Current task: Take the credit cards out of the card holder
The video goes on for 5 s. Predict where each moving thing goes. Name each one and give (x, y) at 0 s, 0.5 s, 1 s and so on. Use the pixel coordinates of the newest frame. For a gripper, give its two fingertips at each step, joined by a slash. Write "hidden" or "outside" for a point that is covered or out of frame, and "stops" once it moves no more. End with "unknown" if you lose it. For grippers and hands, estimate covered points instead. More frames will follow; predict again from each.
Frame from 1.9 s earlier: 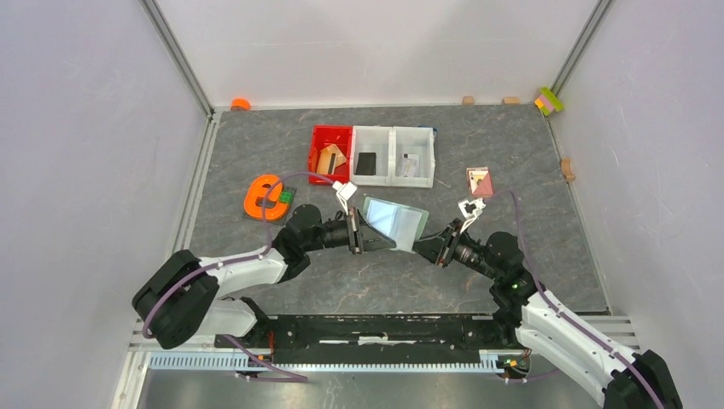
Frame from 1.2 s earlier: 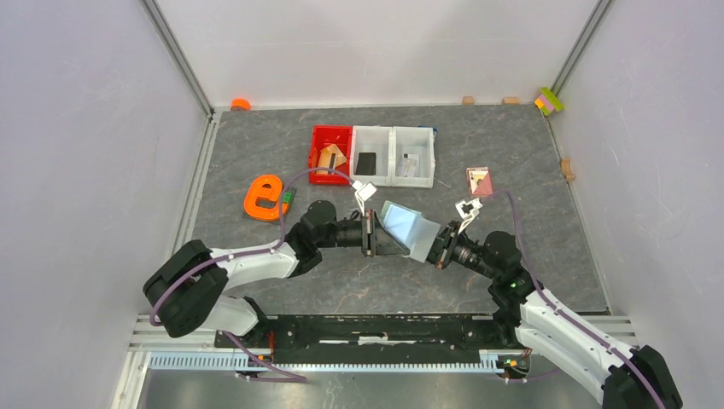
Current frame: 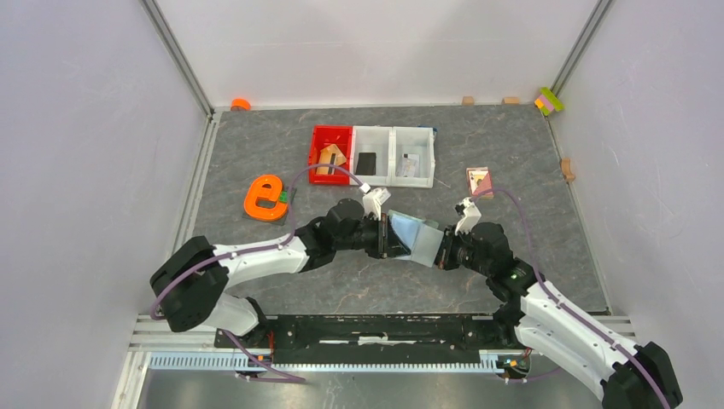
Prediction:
light green card holder: (415, 237) (408, 250) (408, 257) (409, 263) (409, 266) (410, 266) (413, 264) (408, 249) (403, 227) (402, 226) (403, 235)
robot's left gripper: (408, 251)/(409, 251) (400, 261)/(402, 262) (400, 268)/(401, 268) (401, 273)/(403, 273) (395, 270)/(410, 272) (392, 269)/(412, 272) (398, 273)/(400, 274) (394, 264)/(394, 264) (391, 238)/(391, 238) (389, 238)/(389, 238) (369, 231)/(378, 231)
robot's right gripper: (422, 251)/(422, 251) (424, 263)/(427, 262) (415, 260)/(422, 259) (412, 261)/(413, 261) (411, 267)/(411, 267) (404, 271)/(404, 271) (413, 261)/(418, 260) (421, 261)/(446, 257) (412, 238)/(431, 233) (413, 232)/(414, 231) (415, 240)/(415, 240)

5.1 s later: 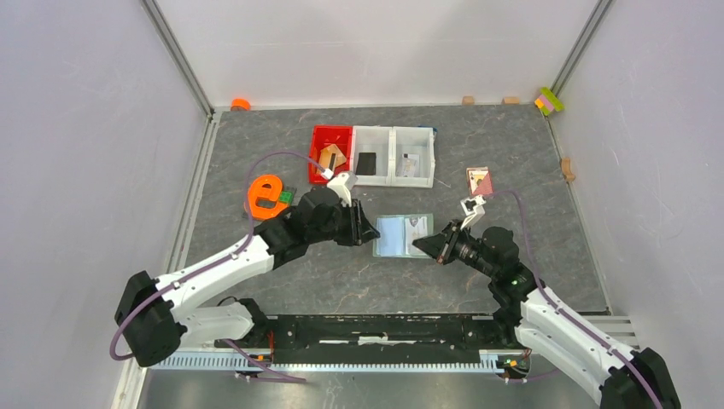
light green card holder: (403, 236) (400, 238) (395, 240) (392, 240) (393, 240) (394, 246) (394, 251) (397, 254) (399, 252) stops
robot's left gripper: (371, 233)/(378, 233) (393, 242)/(397, 243) (393, 236)/(399, 237) (394, 233)/(396, 233) (395, 235)/(396, 235) (396, 238)/(396, 238) (394, 240)/(394, 240) (389, 249)/(391, 248) stops
robot's right gripper: (415, 241)/(415, 241) (410, 243)/(410, 243) (404, 246)/(404, 246) (402, 244)/(402, 244) (402, 245)/(402, 245) (399, 251)/(401, 250) (402, 251)/(403, 251) (404, 251)/(404, 251) (404, 251)/(404, 251) (407, 246)/(409, 246) (413, 244)/(413, 244)

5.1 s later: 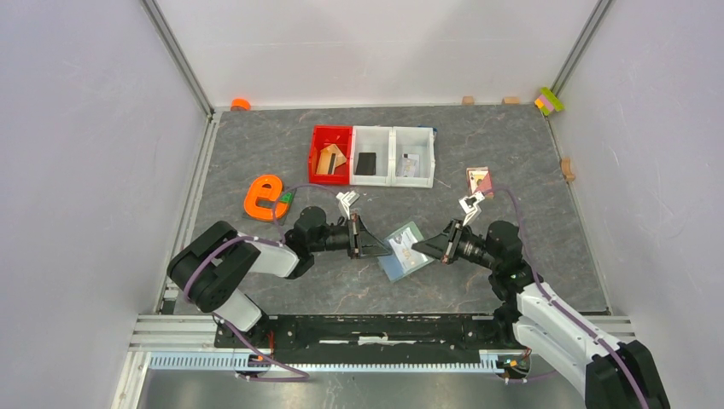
light green card holder: (405, 251) (407, 257) (406, 255) (403, 256) (407, 258) (411, 260) (414, 264) (414, 265) (415, 266) (410, 263) (403, 260)
robot's left gripper: (391, 251)/(391, 250) (395, 258)/(399, 256) (399, 252)/(399, 251) (396, 252)/(396, 252) (393, 256)/(393, 256) (390, 261)/(390, 261) (387, 267)/(395, 267) (387, 268)/(389, 268) (386, 265)/(386, 265) (384, 255)/(384, 255) (365, 249)/(368, 250)
robot's right gripper: (413, 245)/(413, 245) (414, 252)/(414, 252) (413, 248)/(413, 248) (415, 248)/(415, 248) (420, 250)/(420, 250) (426, 253)/(426, 253) (429, 258)/(429, 258) (426, 257)/(427, 257) (424, 260)/(434, 258) (429, 261)/(432, 260) (422, 261)/(422, 261)

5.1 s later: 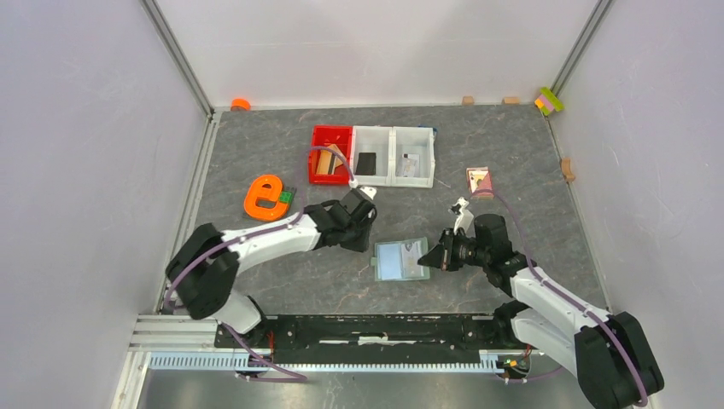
light green card holder: (402, 260) (399, 257) (403, 264) (400, 258) (396, 254) (395, 247) (400, 244) stops
robot's left gripper: (361, 245)/(366, 246) (370, 259)/(376, 260) (376, 261)/(380, 262) (373, 257)/(378, 258) (391, 246)/(396, 247) (395, 244)/(396, 244) (401, 241)/(401, 241) (390, 247)/(392, 246) (396, 251)/(400, 251) (401, 256)/(401, 256) (396, 249)/(396, 249)

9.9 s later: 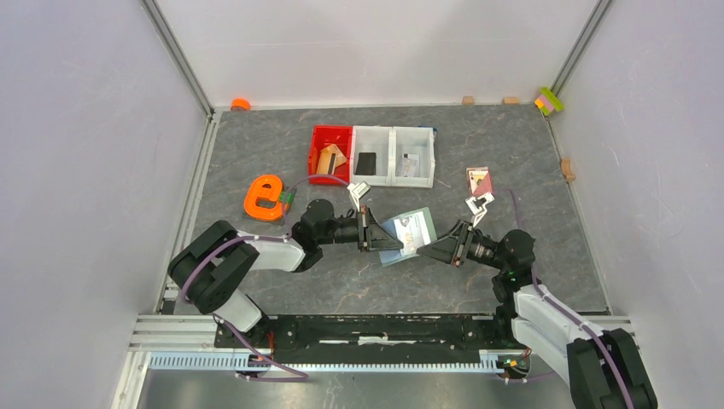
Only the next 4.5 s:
light green card holder: (407, 236) (404, 243) (404, 248) (406, 246) (409, 241) (413, 233) (414, 232) (412, 238) (409, 246) (406, 252)
robot's left gripper: (403, 245)/(403, 245) (400, 251)/(400, 251) (389, 256)/(389, 256) (393, 261)/(397, 260) (399, 247)/(402, 246) (406, 235)/(406, 235) (407, 231)/(407, 231) (407, 234)/(407, 234) (393, 243)/(393, 243) (371, 240)/(387, 242)
robot's right gripper: (417, 248)/(418, 247) (417, 245)/(418, 245) (419, 252)/(419, 252) (419, 254)/(419, 254) (419, 247)/(419, 247) (420, 239)/(420, 239) (420, 237)/(420, 237) (417, 248)/(417, 248) (421, 258)/(421, 258) (418, 253)/(433, 252)

